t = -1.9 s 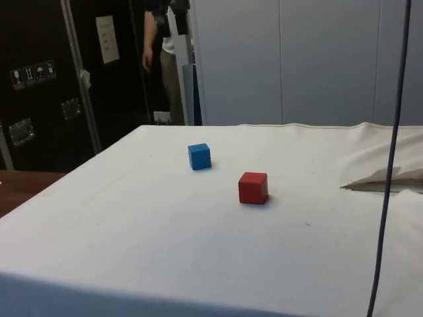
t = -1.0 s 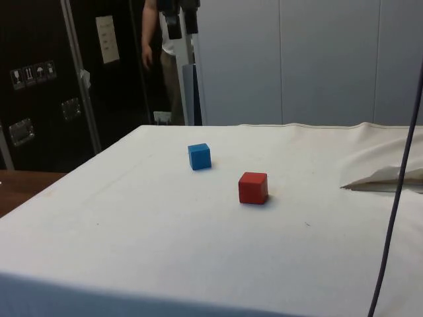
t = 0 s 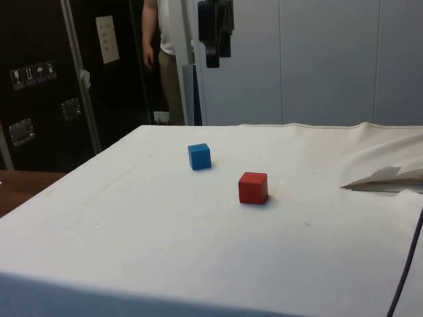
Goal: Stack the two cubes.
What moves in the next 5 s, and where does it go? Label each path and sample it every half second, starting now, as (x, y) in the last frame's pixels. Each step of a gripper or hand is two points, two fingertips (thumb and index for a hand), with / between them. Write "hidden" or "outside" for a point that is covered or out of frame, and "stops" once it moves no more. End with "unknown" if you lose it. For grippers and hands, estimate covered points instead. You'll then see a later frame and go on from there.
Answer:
black two-finger gripper: (213, 67)/(225, 57) (223, 95)/(235, 82) (233, 118)/(247, 104) (238, 131)/(253, 115) (238, 144)/(252, 128) (236, 162)/(249, 145) (238, 170)/(250, 152) (241, 175)/(252, 157) (243, 179)/(255, 161) (245, 184)/(256, 166) (246, 190)/(256, 172)
human hand: (153, 63)/(150, 69) (154, 38)/(150, 42) (156, 35)/(151, 38) (150, 51)/(146, 55) (148, 59)/(145, 64) (151, 61)/(149, 66) (154, 61)/(151, 66) (157, 60)/(154, 66) (160, 60)/(157, 66) (160, 61)/(157, 66) (157, 62)/(155, 68)

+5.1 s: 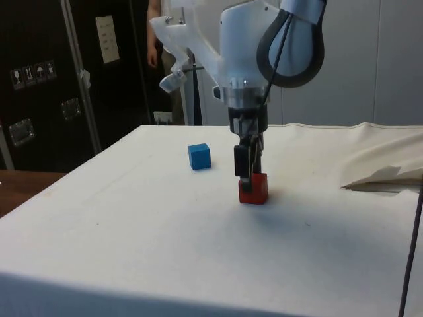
red cube: (253, 188) (254, 188) (254, 187) (247, 175) (239, 162) (233, 150) (225, 137) (213, 133) (202, 129) (198, 133) (197, 132)
black two-finger gripper: (247, 192)/(256, 174) (249, 196)/(257, 179) (251, 200)/(258, 184) (243, 188)/(251, 173) (235, 174)/(243, 160) (229, 163)/(238, 148) (220, 149)/(229, 135) (208, 143)/(218, 131) (196, 139)/(208, 128) (192, 143)/(204, 132) (190, 142)/(203, 132)

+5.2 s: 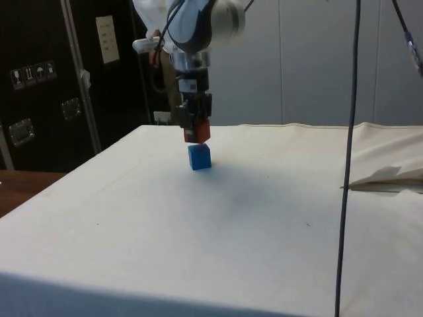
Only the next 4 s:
red cube: (197, 131) (196, 131) (196, 135) (196, 139) stops
black two-finger gripper: (190, 140)/(203, 130) (189, 141)/(202, 131) (189, 145)/(202, 134) (189, 149)/(202, 137) (189, 147)/(202, 136) (188, 146)/(204, 134) (183, 142)/(203, 129) (176, 132)/(196, 120) (169, 124)/(190, 112)

